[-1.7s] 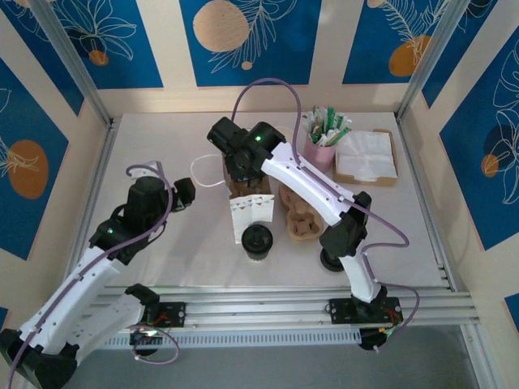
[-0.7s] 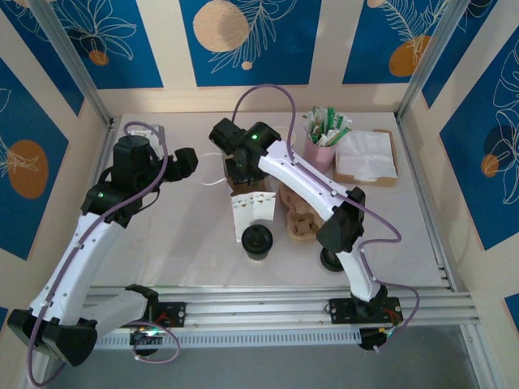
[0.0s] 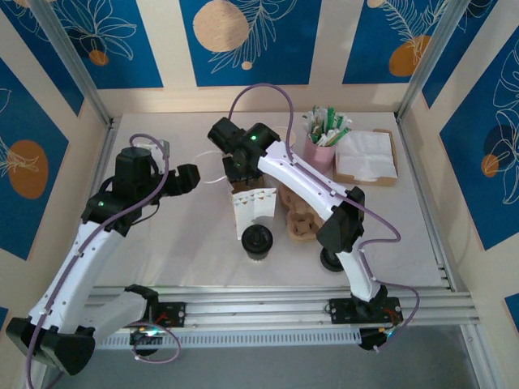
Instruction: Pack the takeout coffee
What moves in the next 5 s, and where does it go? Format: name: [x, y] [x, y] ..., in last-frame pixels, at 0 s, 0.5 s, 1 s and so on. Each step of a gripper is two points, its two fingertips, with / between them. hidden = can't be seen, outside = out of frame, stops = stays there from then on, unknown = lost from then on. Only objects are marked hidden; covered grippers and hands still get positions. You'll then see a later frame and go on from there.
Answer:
robot's left gripper: [172, 175]/[195, 171] [172, 178]/[194, 174] [173, 182]/[194, 178] [179, 185]/[195, 182] [180, 187]/[196, 183] [179, 183]/[197, 179] [177, 182]/[196, 177] stops
robot's right gripper: [237, 175]/[249, 172] [237, 175]/[248, 171] [236, 172]/[248, 169] [237, 168]/[245, 166] [237, 161]/[238, 161] [237, 161]/[242, 159] [230, 150]/[243, 146] [238, 150]/[239, 149] [241, 152]/[242, 152] [237, 153]/[238, 153] [242, 160]/[243, 160]

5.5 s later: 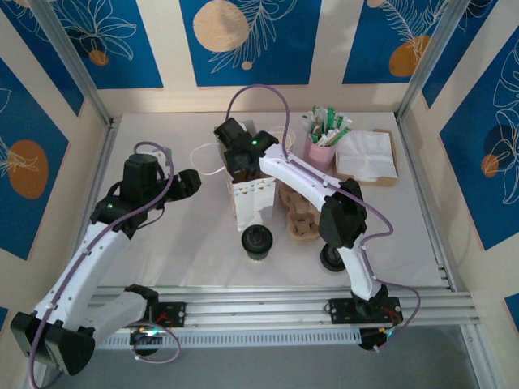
floral paper bag: [247, 177] [247, 177] [246, 177] [246, 177] [247, 177] [248, 177] [251, 175] [254, 174] stops
brown pulp cup carrier: [246, 174] [246, 178] hidden hidden hidden [248, 183] [252, 183] [255, 183] stops
robot's left gripper: [176, 182]/[196, 177] [178, 181]/[196, 176] [179, 180]/[197, 175] [179, 180]/[196, 175] [178, 179]/[195, 175] [179, 183]/[195, 178] [180, 183]/[196, 178] [180, 174]/[198, 168] [187, 169]/[205, 161] [191, 165]/[204, 158] [193, 164]/[204, 158]
robot's right gripper: [243, 158]/[244, 158] [245, 166]/[246, 166] [249, 179]/[249, 179] [251, 186]/[251, 185] [251, 185]/[251, 185] [246, 170]/[249, 169] [245, 156]/[248, 155] [248, 159]/[252, 159] [249, 159]/[253, 158] [249, 154]/[254, 153] [249, 146]/[263, 143]

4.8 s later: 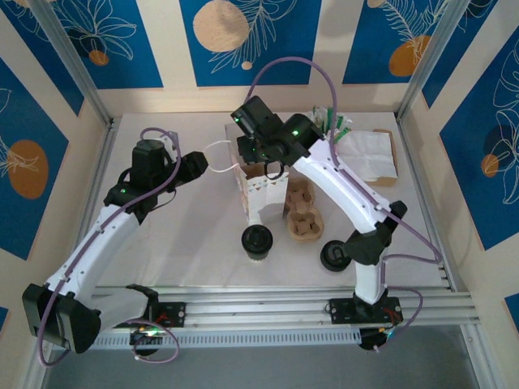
floral paper bag: [257, 172] [257, 172] [256, 171] [245, 170] [229, 172] stops
brown pulp cup carrier: [258, 182] [258, 182] [258, 182] [251, 181] [237, 182] stops
robot's left gripper: [193, 164]/[204, 159] [194, 163]/[206, 158] [208, 153]/[208, 153] [200, 148]/[200, 148] [186, 151]/[186, 151] [170, 159]/[186, 155] [156, 174]/[177, 167] [160, 193]/[178, 184] stops
robot's right gripper: [248, 149]/[257, 147] [260, 156]/[276, 152] [265, 192]/[287, 184] [255, 211]/[281, 200] [251, 230]/[279, 219] [247, 246]/[275, 238] [246, 246]/[271, 238] [245, 241]/[271, 234] stops

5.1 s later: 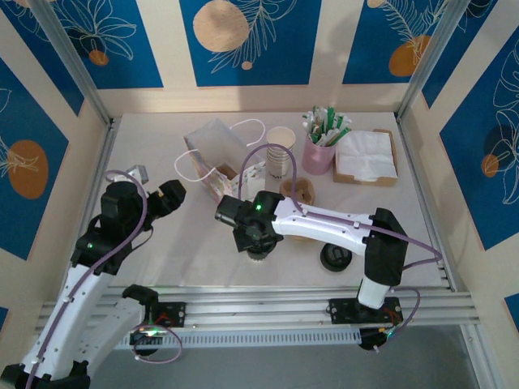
floral paper bag: [228, 172] [228, 172] [228, 172] [228, 172] [228, 172] [233, 178] [239, 185] [243, 192] [243, 194] stops
brown pulp cup carrier: [236, 182] [236, 182] [236, 182] [236, 182] hidden hidden hidden [248, 200] stops
coffee cup with black lid: [257, 242] [257, 242] [259, 244] [249, 228] [234, 172] [233, 161] [235, 164] [238, 169] [242, 182] [246, 185] [247, 186]
robot's left gripper: [161, 194]/[180, 184] [159, 193]/[178, 183] [147, 182]/[169, 173] [128, 147]/[150, 134] [172, 140]/[182, 127] [210, 142]/[217, 133] [221, 155]/[228, 147] [225, 164]/[233, 157] [200, 162]/[216, 153] [186, 165]/[207, 155] [179, 164]/[203, 156]
robot's right gripper: [247, 242]/[270, 234] [247, 242]/[270, 235] [249, 243]/[270, 236] [251, 233]/[272, 221] [239, 177]/[262, 164] [232, 148]/[254, 136] [232, 160]/[251, 146] [235, 172]/[253, 158] [238, 184]/[254, 169] [244, 187]/[259, 173] [246, 190]/[260, 176]

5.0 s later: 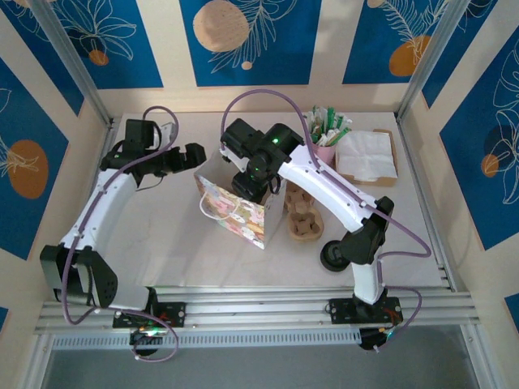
coffee cup with black lid: [247, 186] [251, 189] [252, 191] [252, 193] [251, 195] [252, 199] hidden hidden hidden hidden [247, 199]
robot's left gripper: [180, 164]/[203, 156] [175, 155]/[199, 149] [185, 158]/[206, 156] [189, 165]/[210, 164] [190, 169]/[211, 167] [191, 172]/[212, 170] stops
robot's right gripper: [246, 190]/[260, 176] [249, 193]/[262, 178] [253, 196]/[265, 182] [253, 201]/[264, 186] [251, 203]/[262, 188] [252, 208]/[262, 193] [253, 210]/[264, 195] [254, 210]/[265, 195] [251, 205]/[263, 191] [251, 208]/[262, 194] [245, 202]/[257, 188]

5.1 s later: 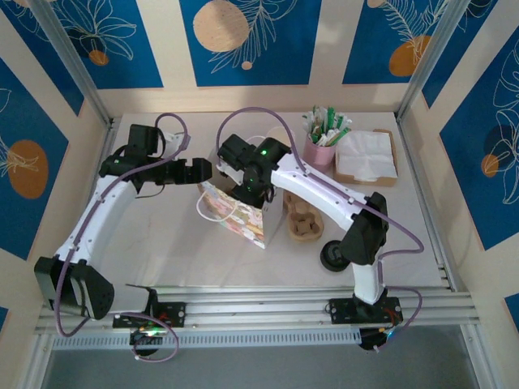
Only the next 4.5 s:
robot's right gripper: [244, 202]/[256, 188] [245, 205]/[256, 192] [245, 203]/[256, 189] [248, 207]/[260, 193] [249, 204]/[260, 190] [251, 207]/[262, 193] [252, 206]/[263, 192] [253, 211]/[263, 196] [254, 212]/[265, 199] [256, 213]/[267, 200]

